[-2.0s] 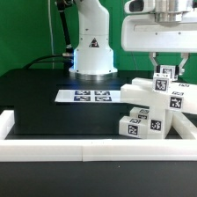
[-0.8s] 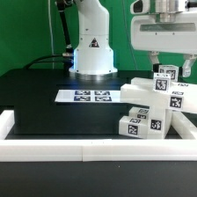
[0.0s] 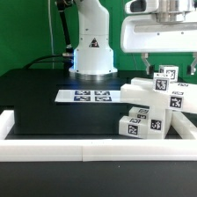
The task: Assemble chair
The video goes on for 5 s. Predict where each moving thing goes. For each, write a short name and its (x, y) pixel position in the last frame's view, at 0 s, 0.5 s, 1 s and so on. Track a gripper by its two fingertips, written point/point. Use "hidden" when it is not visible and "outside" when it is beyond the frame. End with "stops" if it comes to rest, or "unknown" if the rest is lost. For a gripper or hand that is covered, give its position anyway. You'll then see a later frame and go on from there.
white tagged cube nut: (169, 73) (169, 73) (169, 74) (169, 73) (169, 73) (168, 73) (170, 73) (166, 73) (163, 74) stops
white chair assembly: (165, 104) (165, 104) (165, 104) (165, 104) (165, 103) (168, 103) (170, 104) (168, 105) (165, 105) stops
gripper: (155, 74)/(187, 74) (153, 75)/(185, 73) (161, 74)/(177, 74) (162, 74)/(177, 74) (163, 74)/(177, 74) (165, 73)/(176, 74) (167, 73)/(176, 75) (167, 73)/(174, 75) (158, 74)/(167, 76) (155, 74)/(167, 76) (154, 74)/(177, 76)

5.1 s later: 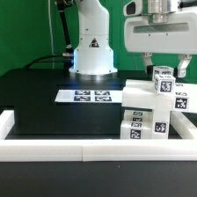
white tagged cube nut: (163, 74) (163, 74) (163, 74) (163, 74) (162, 74) (162, 74) (161, 74) (162, 74) (165, 74) (167, 75) (168, 75)
gripper: (153, 74)/(178, 76) (153, 75)/(184, 75) (151, 76)/(183, 75) (147, 77)/(176, 75) (155, 76)/(168, 75) (155, 76)/(169, 76) (156, 75)/(170, 76) (159, 75)/(170, 76) (162, 75)/(171, 76) (164, 75)/(172, 76) (158, 74)/(183, 77)

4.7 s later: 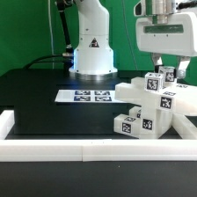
gripper: (161, 74)/(179, 77) (155, 76)/(185, 77) (153, 76)/(185, 76) (161, 76)/(176, 76) (162, 76)/(176, 76) (163, 76)/(176, 77) (165, 76)/(176, 77) (166, 75)/(175, 77) (157, 75)/(184, 78) (155, 75)/(187, 75) (154, 76)/(185, 75)

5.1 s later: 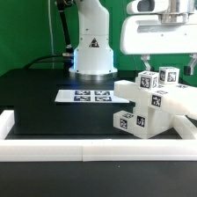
gripper: (154, 76)/(185, 75) (163, 76)/(176, 75) (162, 75)/(177, 76) (163, 75)/(176, 76) (164, 75)/(175, 76) (158, 74)/(184, 76) (155, 75)/(187, 76) (155, 76)/(186, 75) (161, 76)/(184, 75) (166, 76)/(178, 75) (165, 75)/(179, 75)

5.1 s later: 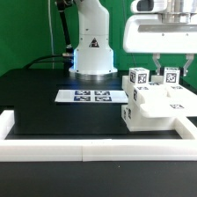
gripper: (165, 75)/(179, 75) (165, 75)/(179, 76) (166, 75)/(179, 76) (158, 74)/(188, 77) (158, 76)/(189, 76) (159, 76)/(187, 75) (164, 76)/(182, 75) (166, 76)/(180, 76) (166, 76)/(180, 76) (166, 75)/(180, 76) (163, 75)/(184, 77)

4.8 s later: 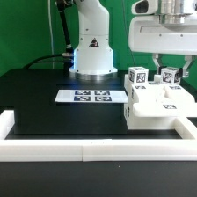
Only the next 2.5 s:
gripper: (167, 75)/(180, 77) (159, 75)/(190, 77) (158, 76)/(190, 76) (159, 77)/(186, 75) (164, 77)/(180, 75) (166, 76)/(178, 76)

